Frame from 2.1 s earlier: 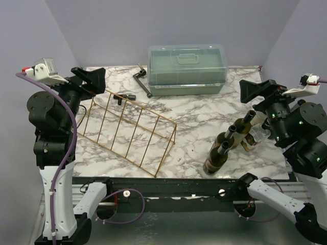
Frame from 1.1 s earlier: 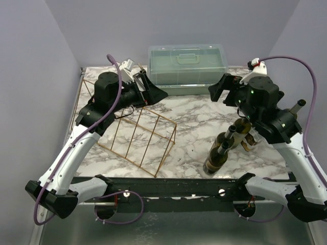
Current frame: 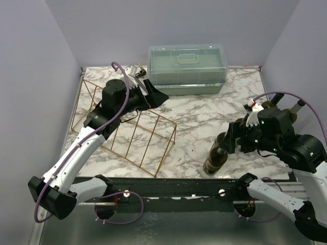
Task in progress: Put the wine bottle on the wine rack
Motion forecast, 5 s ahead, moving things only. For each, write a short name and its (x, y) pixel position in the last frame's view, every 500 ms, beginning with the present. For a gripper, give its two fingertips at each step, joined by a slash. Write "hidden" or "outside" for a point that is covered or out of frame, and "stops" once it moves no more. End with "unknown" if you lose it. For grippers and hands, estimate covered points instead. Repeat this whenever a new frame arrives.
green wine bottle with brown and cream label: (216, 159) (216, 159) (216, 159) (211, 161) (200, 157) (192, 154) (190, 152) (189, 153) (187, 157) (176, 156) (149, 144)
robot's left gripper: (154, 99)/(168, 97) (154, 98)/(168, 96) (155, 99)/(169, 96) (159, 101)/(172, 99) (181, 119)/(193, 127) (196, 135)/(206, 151) (199, 132)/(210, 146) (202, 131)/(210, 141) (207, 136)/(210, 140) (200, 138)/(203, 143) (170, 124)/(174, 130)
robot's right gripper: (219, 145)/(236, 142) (219, 145)/(233, 143) (217, 148)/(226, 146) (218, 145)/(223, 144) (211, 139)/(215, 138) (205, 135)/(209, 134) (204, 134)/(208, 133) (203, 133)/(207, 131) (201, 132)/(205, 131) (203, 123)/(217, 119) (205, 122)/(219, 119)

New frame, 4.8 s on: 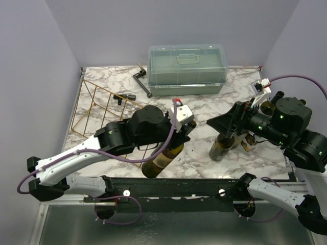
green wine bottle with brown and cream label: (166, 154) (121, 128) hidden hidden hidden hidden hidden hidden hidden hidden (95, 116)
robot's left gripper: (187, 133)/(190, 138) (135, 97)/(140, 101) (100, 86)/(106, 88) (98, 93)/(103, 95) (96, 90)/(101, 92) (94, 94)/(99, 95) (92, 95)/(97, 95) (92, 96)/(97, 96) (91, 93)/(101, 95) (89, 89)/(104, 91) (89, 85)/(108, 85)
robot's right gripper: (207, 121)/(221, 116) (206, 123)/(220, 119) (203, 123)/(218, 119) (199, 120)/(214, 117) (195, 121)/(209, 120) (192, 126)/(206, 126) (191, 127)/(204, 126) (188, 126)/(202, 126) (187, 126)/(200, 126) (192, 128)/(205, 127) (197, 129)/(211, 128)

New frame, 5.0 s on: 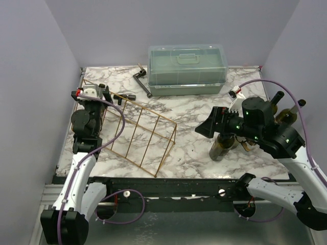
green wine bottle with brown and cream label: (222, 145) (222, 145) (222, 145) (222, 145) (222, 145) (219, 146) (215, 149) (212, 153) (209, 157) (205, 159) (204, 160)
robot's left gripper: (89, 85)/(108, 86) (124, 84)/(143, 91) (139, 90)/(156, 100) (137, 90)/(155, 100) (138, 90)/(156, 101) (145, 93)/(162, 105) (149, 95)/(165, 106) (156, 98)/(170, 111) (177, 111)/(190, 124) (197, 137)/(209, 156) (203, 145)/(215, 165)
robot's right gripper: (196, 129)/(211, 128) (221, 120)/(238, 122) (226, 125)/(244, 130) (221, 127)/(238, 133) (220, 132)/(237, 136) (223, 131)/(232, 133) (223, 134)/(228, 135) (222, 138)/(227, 139) (220, 142)/(224, 142) (218, 142)/(222, 142) (217, 143)/(221, 143)

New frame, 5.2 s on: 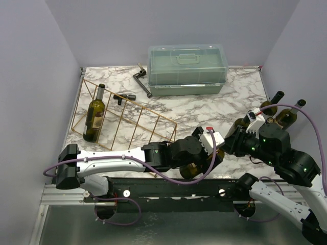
green wine bottle with brown and cream label: (204, 160) (203, 160) (205, 158) (206, 155) (185, 148) (156, 129) hidden hidden (109, 120) stops
robot's left gripper: (207, 144)/(219, 163) (209, 143)/(221, 162) (214, 144)/(224, 160) (211, 143)/(221, 158) (191, 136)/(202, 151) (134, 106)/(149, 116) (105, 101)/(121, 107) (102, 105)/(117, 109) (103, 109)/(118, 112) (104, 112)/(119, 115) (104, 112)/(118, 116)
robot's right gripper: (217, 143)/(221, 143) (217, 143)/(221, 143) (219, 142)/(224, 142) (233, 136)/(244, 138) (245, 133)/(256, 135) (240, 134)/(252, 137) (228, 132)/(241, 136) (219, 131)/(232, 134) (216, 132)/(229, 135) stops

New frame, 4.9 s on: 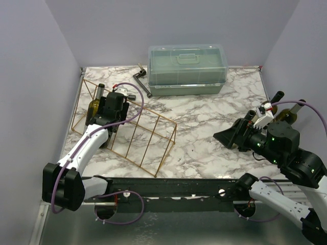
green wine bottle with brown and cream label: (95, 116) (95, 116) (97, 115) (100, 113) stops
green wine bottle with pale label: (239, 131) (239, 131) (239, 131) (239, 131) (239, 131) (239, 131) (239, 131) (239, 131) (239, 131) (236, 131) (228, 133)
robot's left gripper: (104, 112)/(118, 116) (104, 112)/(119, 116) (107, 113)/(121, 116) (108, 113)/(123, 116) (106, 111)/(124, 115) (106, 105)/(126, 109) (110, 102)/(130, 107) (113, 102)/(132, 107) (115, 102)/(134, 107) (119, 103)/(138, 109) (133, 102)/(150, 107)
robot's right gripper: (215, 134)/(228, 136) (216, 135)/(228, 137) (214, 136)/(227, 138) (214, 135)/(226, 137) (213, 135)/(225, 137) (217, 134)/(231, 137) (230, 120)/(248, 124) (240, 110)/(262, 115) (239, 112)/(259, 117) (241, 115)/(249, 117) (234, 117)/(241, 118)

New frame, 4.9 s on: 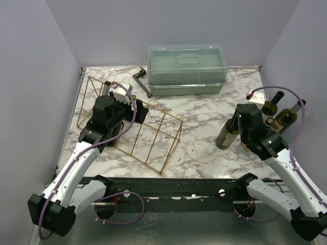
green wine bottle with pale label: (229, 132) (221, 137) (214, 141) (214, 140) (217, 139) (218, 136) (216, 132) (188, 101) (125, 59) (81, 74) (75, 91)
robot's left gripper: (132, 103)/(149, 109) (167, 105)/(181, 114) (207, 128)/(219, 147) (213, 128)/(225, 146) (218, 128)/(228, 142) (223, 124)/(235, 139) (216, 119)/(227, 133) (195, 90)/(210, 105) (115, 51)/(136, 58) (67, 65)/(85, 66) (68, 86)/(84, 87)
robot's right gripper: (235, 116)/(241, 117) (230, 121)/(236, 121) (227, 124)/(232, 125) (228, 125)/(233, 126) (230, 126)/(235, 127) (235, 122)/(251, 125) (279, 126)/(289, 127) (263, 124)/(275, 127) (253, 124)/(265, 127) (240, 122)/(254, 125) (223, 122)/(239, 126)

